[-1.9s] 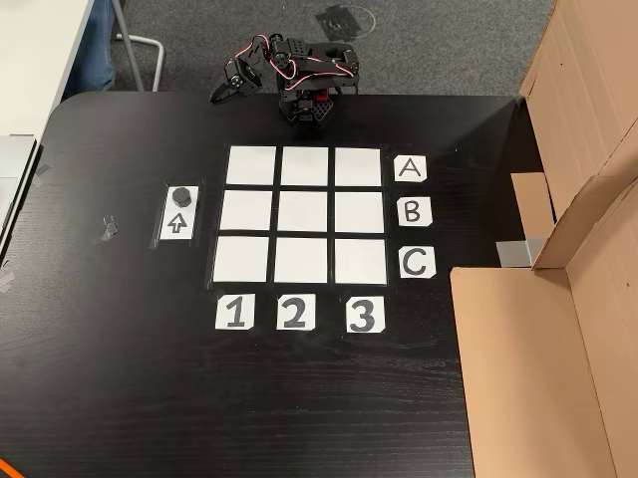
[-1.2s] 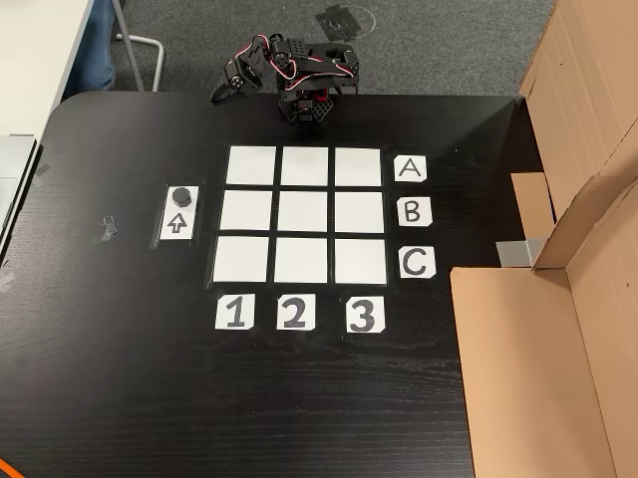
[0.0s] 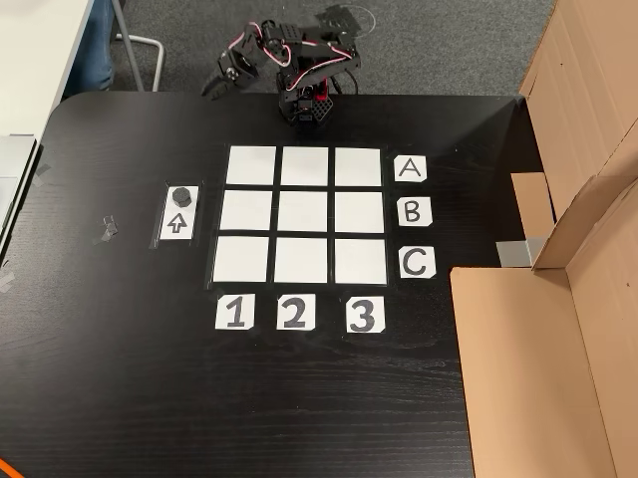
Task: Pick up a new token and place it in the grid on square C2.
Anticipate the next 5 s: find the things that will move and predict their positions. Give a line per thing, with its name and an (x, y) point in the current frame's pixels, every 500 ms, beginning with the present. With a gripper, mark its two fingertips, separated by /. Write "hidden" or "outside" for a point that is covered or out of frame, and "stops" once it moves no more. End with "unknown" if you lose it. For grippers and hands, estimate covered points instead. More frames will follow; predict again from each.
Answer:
gripper: (209, 99)/(203, 96) (204, 99)/(187, 96) (196, 98)/(167, 98) (183, 113)/(151, 117) (165, 136)/(132, 143) (168, 165)/(137, 177) (179, 169)/(146, 185) (188, 171)/(156, 189) (191, 179)/(160, 199) (194, 185)/(164, 205) (196, 188)/(166, 209)

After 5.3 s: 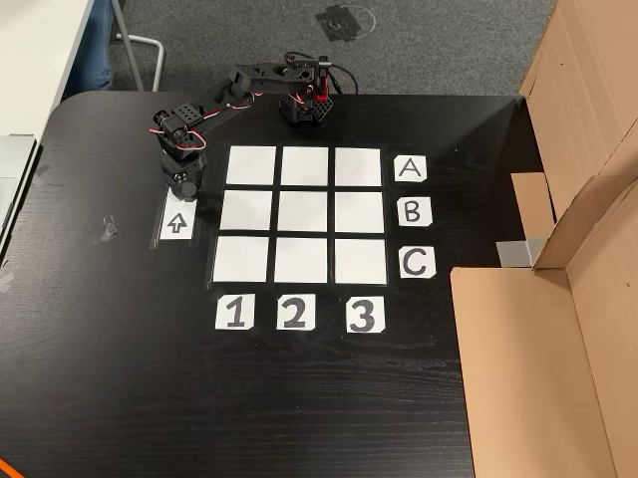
dark gray token: (188, 191) (188, 190) (189, 185) (204, 182) (231, 188) (260, 199) (277, 213) (282, 228) (290, 238) (294, 246) (295, 253)
gripper: (196, 190)/(184, 198) (196, 190)/(185, 197) (192, 183)/(180, 190) (210, 180)/(200, 188) (238, 183)/(230, 193) (268, 194)/(262, 205) (280, 209)/(274, 220) (285, 223)/(280, 234) (294, 233)/(290, 244) (299, 241)/(295, 252) (299, 243)/(295, 255)

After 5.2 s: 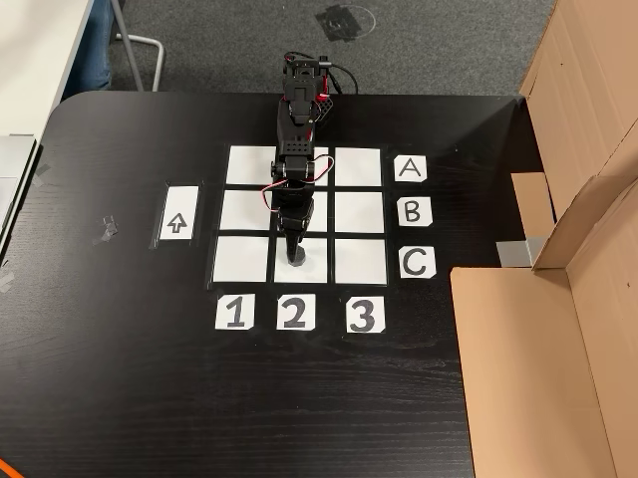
gripper: (299, 244)/(293, 260) (299, 244)/(292, 265) (290, 236)/(281, 255) (261, 208)/(249, 218) (202, 143)/(182, 138) (184, 89)/(181, 87) (196, 76)/(196, 76) (213, 81)/(213, 81) (220, 88)/(220, 88) (222, 94)/(222, 94) (224, 101)/(224, 101)

